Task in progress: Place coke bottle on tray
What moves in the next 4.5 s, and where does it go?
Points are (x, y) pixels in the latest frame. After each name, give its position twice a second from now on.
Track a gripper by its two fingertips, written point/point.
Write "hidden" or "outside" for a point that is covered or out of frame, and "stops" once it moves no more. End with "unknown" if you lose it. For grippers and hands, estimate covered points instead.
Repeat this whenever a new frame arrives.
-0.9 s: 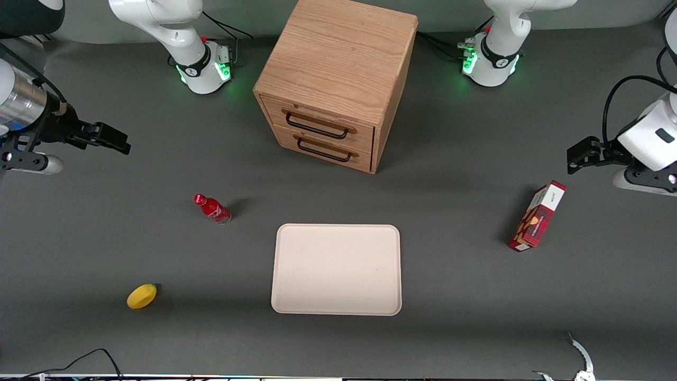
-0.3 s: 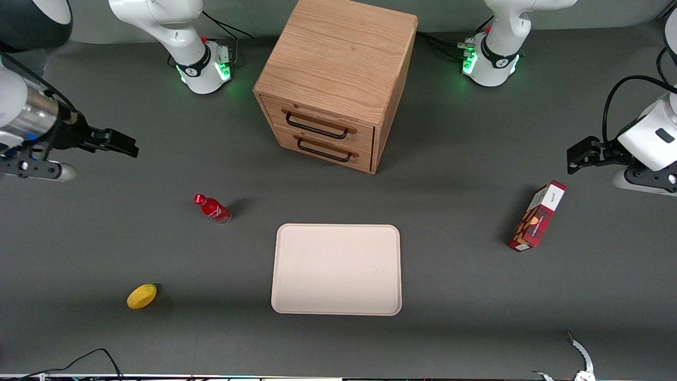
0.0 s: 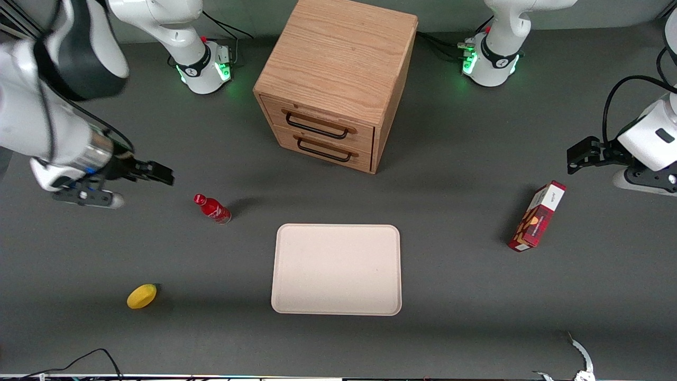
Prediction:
red coke bottle: (214, 210) (214, 210) (214, 210) (214, 210) (200, 206) (206, 199) (236, 222) (274, 274) (284, 287) (284, 288)
gripper: (139, 178)/(172, 182) (181, 198)/(209, 202) (186, 201)/(213, 206) (197, 204)/(207, 206) (186, 201)/(197, 203) (159, 181)/(172, 183) (227, 233)/(238, 236) (262, 280)/(272, 284) (258, 281)/(274, 289) (233, 262)/(265, 276)

